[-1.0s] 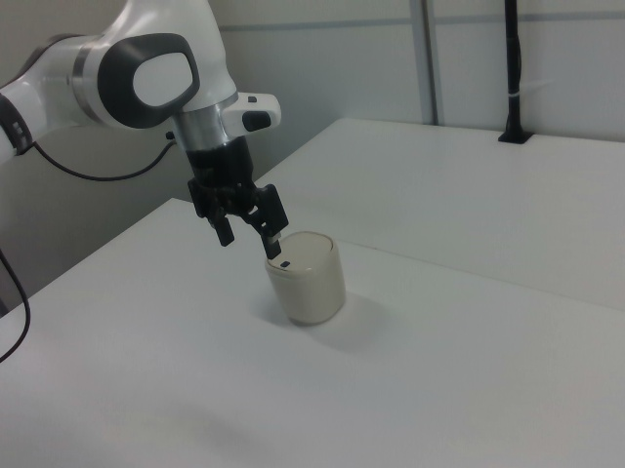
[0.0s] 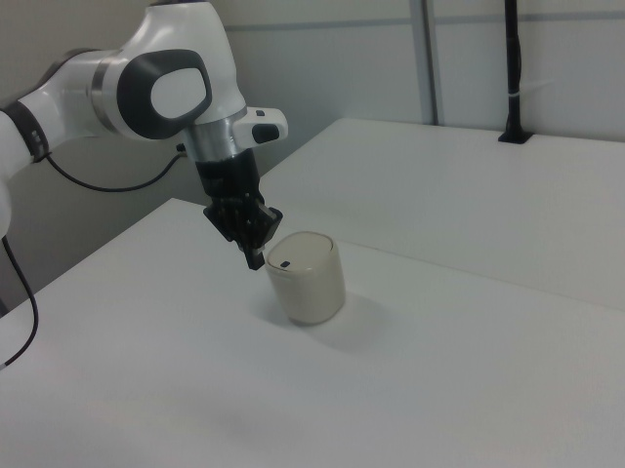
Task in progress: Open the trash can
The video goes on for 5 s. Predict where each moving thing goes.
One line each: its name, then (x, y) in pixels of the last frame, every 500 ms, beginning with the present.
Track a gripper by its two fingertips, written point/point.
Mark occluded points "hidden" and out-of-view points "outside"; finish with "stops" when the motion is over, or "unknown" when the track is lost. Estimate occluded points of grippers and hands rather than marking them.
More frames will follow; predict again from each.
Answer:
beige trash can lid: (301, 251) (301, 251) (301, 251) (302, 245) (305, 236) (307, 227) (307, 221) stops
gripper: (260, 267)/(258, 266) (281, 260)/(280, 260) (290, 255)/(290, 255) (288, 259)/(288, 259) (289, 259)/(288, 259) (280, 219)/(280, 219) (258, 205)/(258, 205) (236, 222)/(235, 221) (248, 228)/(225, 222) (256, 226)/(214, 215) (257, 227)/(215, 217)

